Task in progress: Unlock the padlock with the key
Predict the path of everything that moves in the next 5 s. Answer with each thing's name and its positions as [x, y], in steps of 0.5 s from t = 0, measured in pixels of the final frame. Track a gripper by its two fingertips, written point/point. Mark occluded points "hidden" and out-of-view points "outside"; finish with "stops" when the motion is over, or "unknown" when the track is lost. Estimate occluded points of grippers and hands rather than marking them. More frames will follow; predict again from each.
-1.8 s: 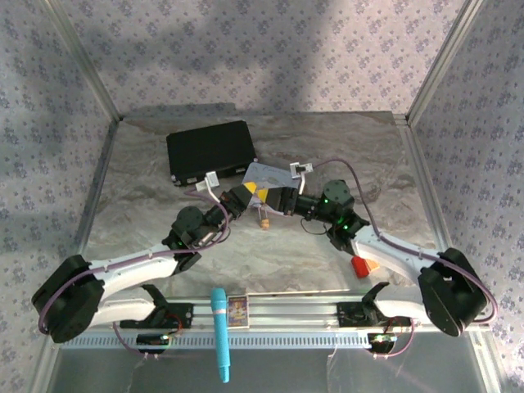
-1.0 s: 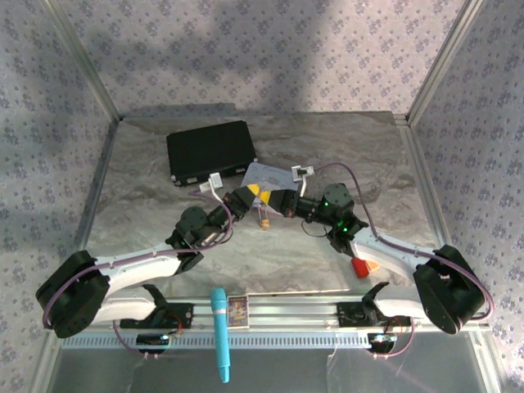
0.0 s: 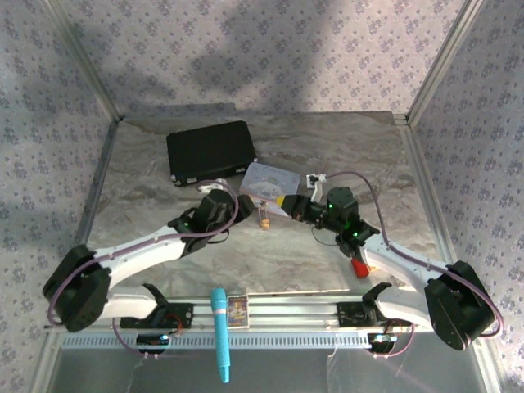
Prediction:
small brass padlock: [264, 219] [264, 219] hidden hidden hidden [275, 213] [276, 212] [277, 212] [278, 210] [281, 207] [283, 207]
small silver key: [265, 229] [265, 229] hidden hidden hidden [287, 219] [285, 219] [283, 218] [284, 215] [286, 213] [289, 214]
robot's left gripper: [238, 209]/[250, 202] [255, 210]/[268, 210] [259, 214]/[271, 214] [268, 218]/[271, 218] [271, 216]/[273, 214] [275, 212]/[276, 209] [276, 210]/[277, 208] [277, 210]/[278, 207] [278, 208]/[279, 205] [280, 206]/[281, 203] [282, 206]/[283, 204]
robot's right gripper: [278, 200]/[278, 200] [284, 210]/[284, 210] [290, 214]/[290, 214] [293, 220]/[293, 220] [292, 230]/[292, 230] [292, 223]/[292, 223] [289, 220]/[289, 221] [286, 221]/[286, 221] [286, 217]/[286, 217] [285, 213]/[285, 213] [286, 212]/[286, 214]

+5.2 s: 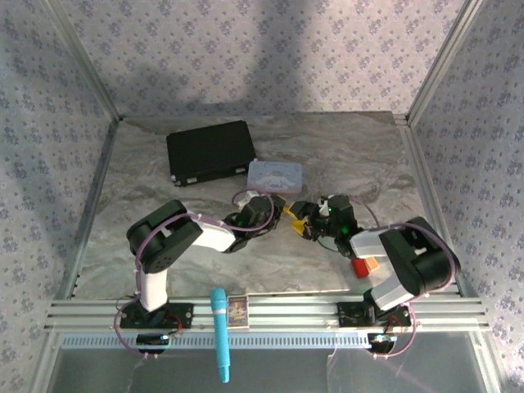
light blue tin box: [275, 182] [277, 187] [278, 193] [278, 195] [278, 195] [278, 196] [278, 196] [277, 195] [276, 195] [275, 196] [272, 197]
small brass padlock: [283, 207] [282, 213] [281, 219] [280, 221] [278, 223] [277, 224] [277, 224] [277, 224] [277, 224] [274, 226] [271, 228]
small silver key: [291, 214] [288, 220] [285, 226] hidden hidden hidden hidden hidden hidden hidden [273, 234]
robot's left gripper: [284, 205]/[285, 202] [284, 216]/[285, 214] [281, 218]/[282, 215] [280, 219]/[281, 216] [279, 219]/[280, 217] [279, 220]/[280, 217] [279, 220]/[280, 217] [279, 220]/[280, 217] [277, 222]/[278, 219] [273, 223]/[275, 221] [266, 224]/[268, 222]
robot's right gripper: [287, 210]/[292, 222] [293, 205]/[310, 218] [301, 225]/[329, 219] [293, 231]/[306, 224] [285, 233]/[292, 225] [284, 234]/[290, 226] [284, 230]/[286, 227] [285, 229]/[286, 228] [282, 231]/[290, 225] [284, 218]/[306, 215] [286, 205]/[301, 207]

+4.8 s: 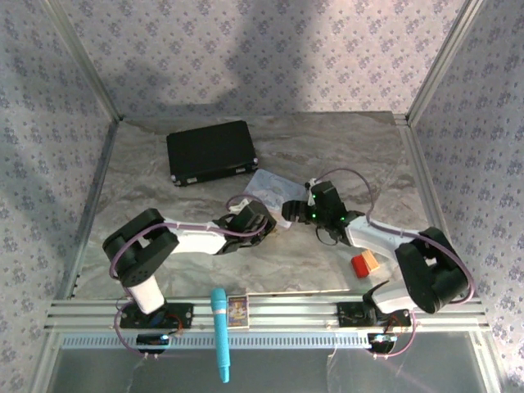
small brass padlock: [271, 228] hidden hidden hidden hidden [255, 225] hidden hidden hidden hidden hidden
small silver key: [273, 234] hidden hidden hidden hidden [246, 233] hidden hidden hidden hidden hidden
robot's left gripper: [270, 225]/[272, 222] [255, 225]/[258, 224] [243, 228]/[251, 227] [242, 231]/[254, 230] [243, 229]/[266, 227] [198, 213]/[223, 201] [193, 216]/[218, 203] [191, 221]/[215, 208] [192, 222]/[215, 208] [195, 221]/[219, 208] [226, 191]/[252, 201]
robot's right gripper: [286, 208]/[306, 210] [284, 204]/[296, 205] [285, 203]/[296, 204] [287, 201]/[299, 202] [286, 198]/[310, 199] [292, 186]/[319, 189] [254, 220]/[279, 219] [241, 225]/[258, 224] [247, 226]/[260, 225] [254, 229]/[262, 229] [271, 239]/[279, 239]

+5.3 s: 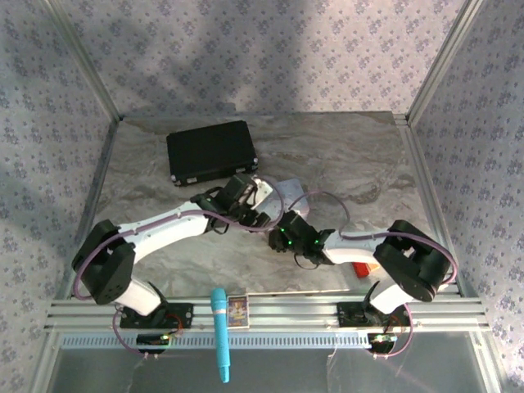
light blue tin box: [278, 203] [278, 202] [278, 200] [278, 199] [279, 197] [282, 196] [284, 195] [285, 194] [285, 194] [272, 188] [267, 189]
small brass padlock: hidden hidden hidden [284, 227] [288, 226] [294, 223] [297, 221] [302, 220] [305, 219] [305, 220] [310, 223]
robot's left gripper: [247, 201]/[264, 218] [256, 206]/[267, 223] [258, 206]/[267, 220] [259, 206]/[268, 220] [261, 208]/[270, 221] [265, 209]/[273, 221] [267, 209]/[275, 221] [269, 210]/[277, 222] [270, 211]/[278, 222] [254, 200]/[265, 212] [246, 196]/[261, 211]
robot's right gripper: [272, 238]/[280, 238] [274, 236]/[280, 236] [279, 229]/[283, 230] [286, 226]/[290, 227] [290, 226]/[292, 227] [296, 223]/[297, 223] [299, 222]/[300, 223] [302, 221]/[303, 222] [310, 218]/[310, 219] [305, 220]/[307, 222] [309, 223]/[315, 227]

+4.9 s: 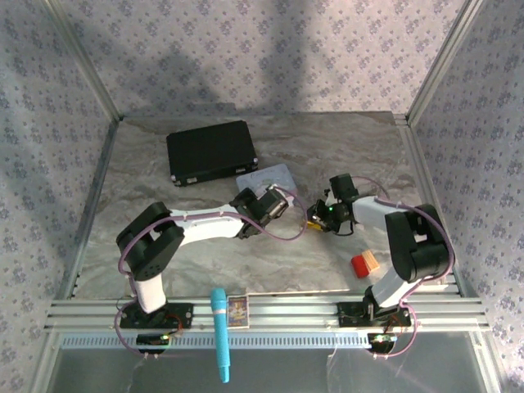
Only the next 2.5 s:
small brass padlock: [309, 222] [312, 229] [319, 232] stops
small silver key: [307, 228] [311, 237] [318, 242] stops
robot's left gripper: [247, 197]/[261, 212] [242, 193]/[259, 208] [232, 196]/[251, 209] [213, 197]/[240, 208] [149, 194]/[180, 187] [138, 193]/[167, 187]
robot's right gripper: [307, 222]/[313, 225] [313, 227]/[323, 231] [313, 229]/[332, 234] [320, 204]/[350, 207] [342, 196]/[373, 196] [363, 193]/[392, 199]

